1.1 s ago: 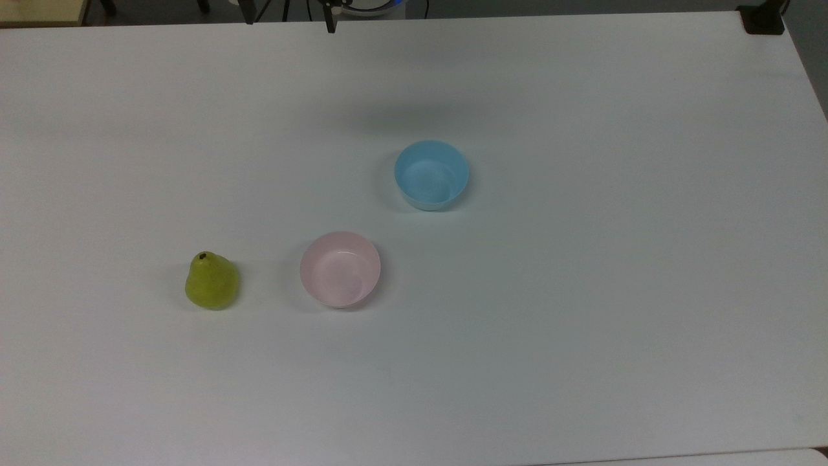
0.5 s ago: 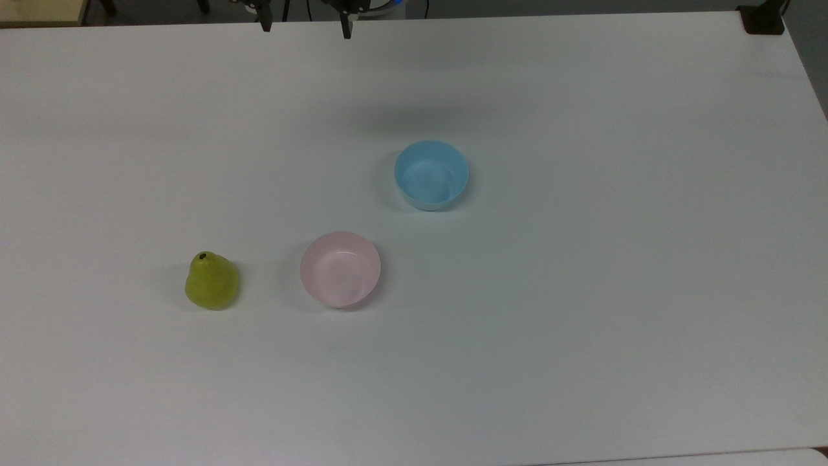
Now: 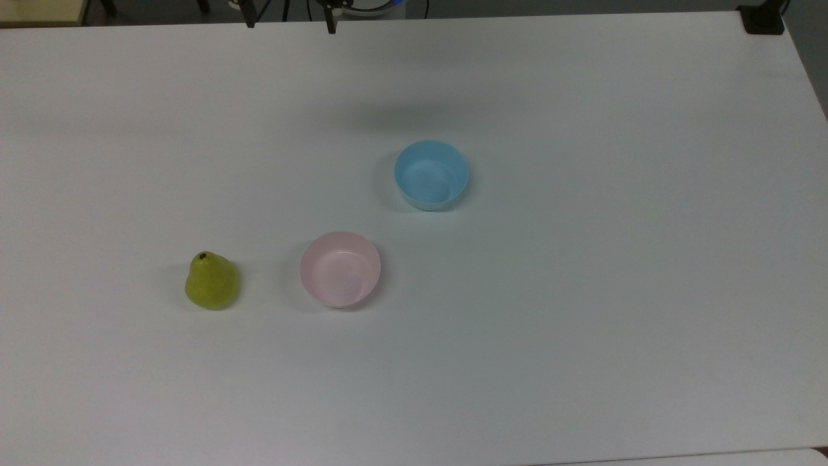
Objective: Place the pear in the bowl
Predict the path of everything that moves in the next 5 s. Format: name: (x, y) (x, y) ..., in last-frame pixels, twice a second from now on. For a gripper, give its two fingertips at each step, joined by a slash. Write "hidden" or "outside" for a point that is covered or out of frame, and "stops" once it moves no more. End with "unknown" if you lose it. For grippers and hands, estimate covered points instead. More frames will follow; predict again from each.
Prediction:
green pear: (212, 281) (212, 281) (212, 281) (212, 281) (206, 283) (201, 284) (237, 257) (327, 251) (348, 258) (344, 265) (349, 268)
gripper: (254, 23)/(327, 28) (194, 72)/(267, 79) (144, 161)/(212, 168) (164, 240)/(225, 247) (176, 275)/(234, 283) (176, 284)/(224, 291) (211, 254)/(266, 257) (308, 252)/(360, 250) (325, 259)/(372, 257) (319, 263)/(369, 262) (310, 250)/(373, 252)

